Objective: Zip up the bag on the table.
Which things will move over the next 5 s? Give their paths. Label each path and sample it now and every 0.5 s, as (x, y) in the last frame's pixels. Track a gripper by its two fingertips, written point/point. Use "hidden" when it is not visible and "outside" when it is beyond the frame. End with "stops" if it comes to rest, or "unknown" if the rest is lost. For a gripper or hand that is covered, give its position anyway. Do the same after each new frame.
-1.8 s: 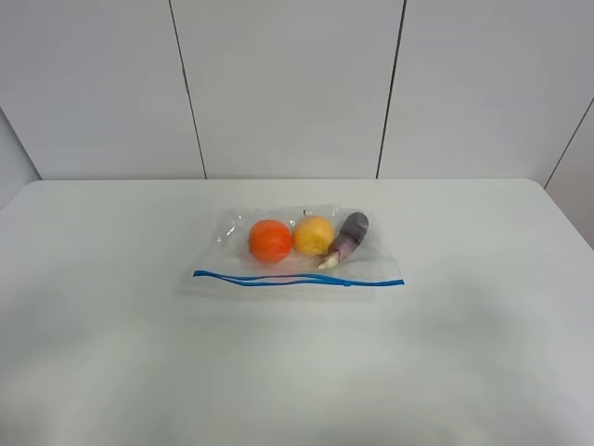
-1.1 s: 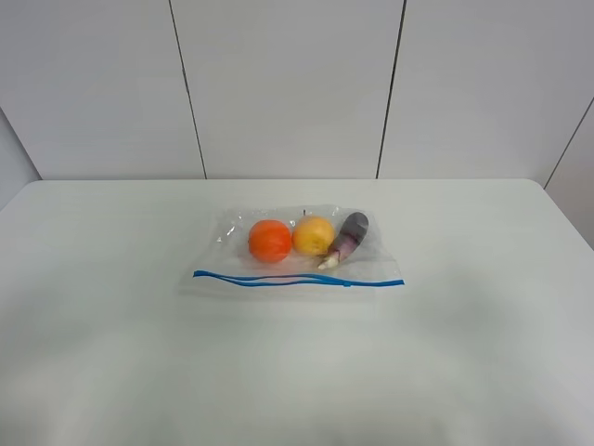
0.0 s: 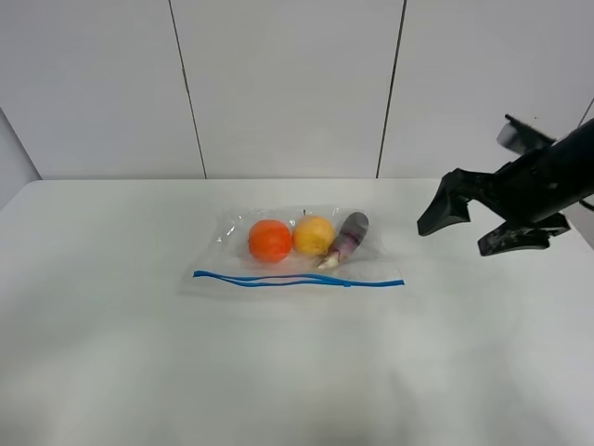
clear zip bag with blue zipper and produce inside: (298, 247) (298, 247) (298, 247) (298, 247) (297, 246) (296, 246) (295, 243) (293, 238) (290, 234) stops
right gripper: (420, 232)/(480, 252) (396, 237)/(430, 275) (365, 250)/(395, 287) (366, 256)/(390, 288) (365, 265)/(383, 289) (365, 274)/(376, 290) (363, 271)/(370, 281) (360, 254)/(365, 262) (357, 239)/(360, 245) stops

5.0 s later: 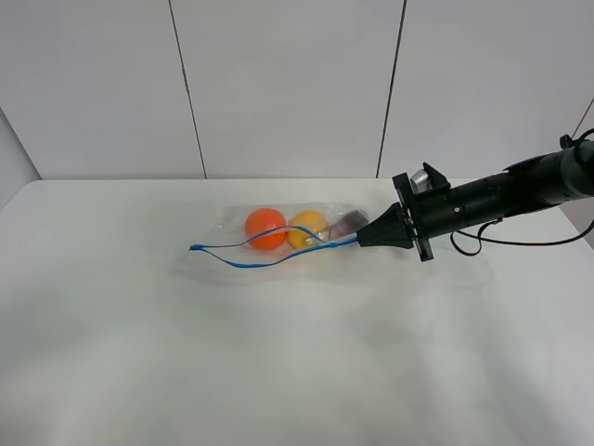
left gripper: outside outside outside outside (145, 153)/(104, 93) (235, 179)/(204, 122) (284, 206)/(266, 153) (319, 237)/(314, 188) (347, 262)/(354, 219) (342, 257)/(346, 229) (337, 252)/(338, 238)

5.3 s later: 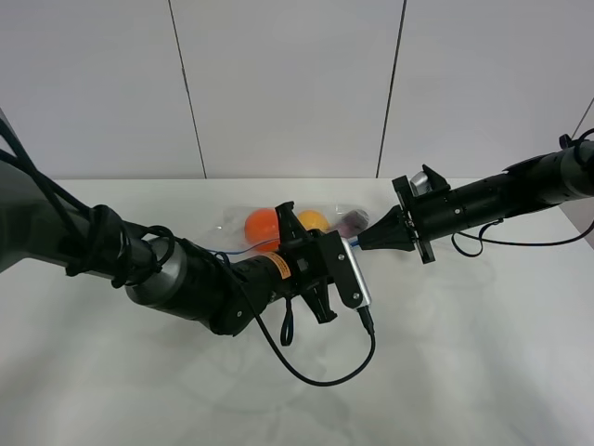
clear zip bag with blue zipper and produce inside: (289, 235) (289, 235) (289, 233) (293, 226) (298, 220) stops
left gripper: (334, 249)/(333, 244) (333, 248)/(333, 244) (322, 241)/(321, 238) (279, 230)/(278, 227) (226, 223)/(225, 220) (205, 221)/(201, 215) (199, 228)/(191, 217) (192, 235)/(181, 218) (179, 238)/(158, 223) (156, 235)/(117, 231) (133, 232)/(75, 239)

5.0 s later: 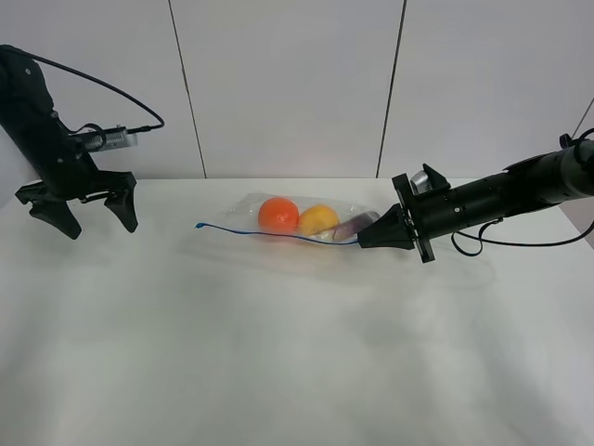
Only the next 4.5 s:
left gripper: (133, 232)/(75, 239) (81, 286)/(27, 292) (39, 336)/(0, 342) outside outside outside outside outside outside outside
right gripper: (357, 238)/(360, 244) (357, 237)/(360, 244) (357, 237)/(360, 243) (357, 237)/(360, 243) (357, 237)/(360, 243) (365, 233)/(373, 239) (403, 214)/(437, 218) (441, 197)/(500, 198) (475, 215)/(545, 214) (535, 357)/(592, 359)

